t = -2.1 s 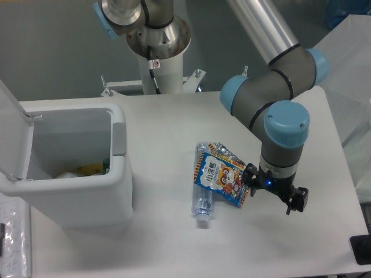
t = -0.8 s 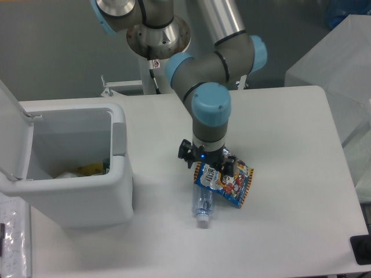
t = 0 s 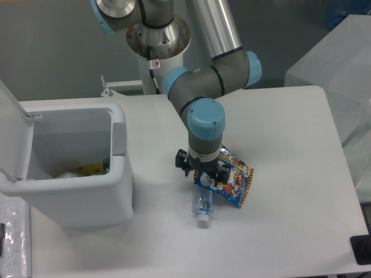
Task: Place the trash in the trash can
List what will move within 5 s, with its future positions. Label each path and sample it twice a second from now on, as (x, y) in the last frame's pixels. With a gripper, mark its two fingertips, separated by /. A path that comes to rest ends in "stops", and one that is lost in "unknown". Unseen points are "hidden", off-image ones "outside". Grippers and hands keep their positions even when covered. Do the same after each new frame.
colorful snack bag: (223, 175) (224, 175) (224, 177) (224, 184) (229, 198) (211, 198) (154, 171) (89, 137) (60, 131) (72, 157) (81, 173)
gripper: (216, 184)/(188, 174) (203, 181)/(201, 180) (206, 180)/(206, 180) (214, 184)/(214, 184) (230, 198)/(230, 198) (212, 190)/(212, 190) (154, 161)/(154, 161) (65, 107)/(65, 107) (43, 105)/(41, 104) (88, 137)/(48, 115) (201, 186)/(158, 175)

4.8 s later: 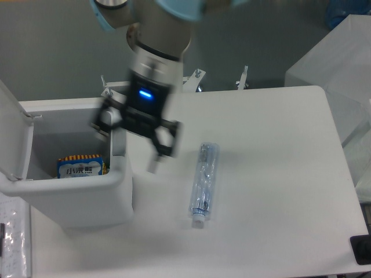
gripper: (142, 167)/(98, 150) (265, 210)/(226, 206) (263, 223)/(229, 222) (254, 220)/(221, 216) (253, 220)/(221, 216) (247, 219)/(215, 215) (241, 226)/(208, 220) (224, 230)/(192, 223) (213, 223)/(183, 214) (205, 222)/(187, 216) (199, 220)/(193, 218)

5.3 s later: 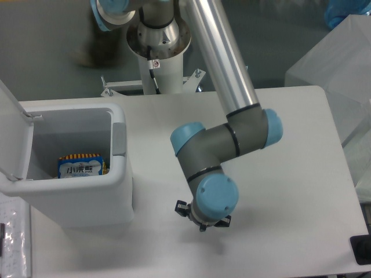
clear plastic bottle: hidden (206, 193) (203, 206) (180, 204) (137, 169) (90, 136) (79, 142) (79, 159) (84, 171) (96, 177) (96, 177)
gripper: (198, 219)/(198, 219) (204, 225)/(204, 225) (196, 241)/(196, 241) (171, 222)/(171, 222) (123, 176)/(123, 176) (65, 121)/(65, 121) (38, 125)/(38, 125) (45, 137)/(42, 133) (72, 157)/(44, 120) (133, 177)/(100, 143) (237, 193)/(199, 171)

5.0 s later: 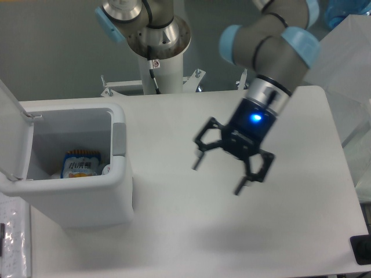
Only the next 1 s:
gripper: (237, 193)/(199, 171) (280, 196)/(242, 186) (276, 191)/(241, 180)

